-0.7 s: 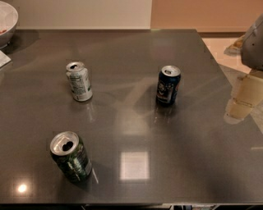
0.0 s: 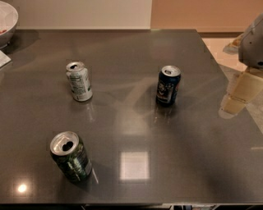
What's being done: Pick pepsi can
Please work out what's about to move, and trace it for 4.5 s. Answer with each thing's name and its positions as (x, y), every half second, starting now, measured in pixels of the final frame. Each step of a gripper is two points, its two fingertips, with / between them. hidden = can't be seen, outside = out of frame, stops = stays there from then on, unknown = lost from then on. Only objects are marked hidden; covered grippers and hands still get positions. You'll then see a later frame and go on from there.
blue Pepsi can: (168, 86) (168, 86) (168, 86) (168, 86) (168, 86) (168, 87) (168, 84) (169, 77) (172, 63) (174, 54)
robot gripper: (224, 115)/(224, 50) (207, 107)/(214, 52) (191, 103)/(200, 54) (176, 101)/(187, 57) (168, 100)/(176, 63) (162, 97)/(168, 72) (162, 90)/(167, 73) (164, 83)/(169, 65) (168, 70)/(173, 51) (170, 61)/(175, 42)

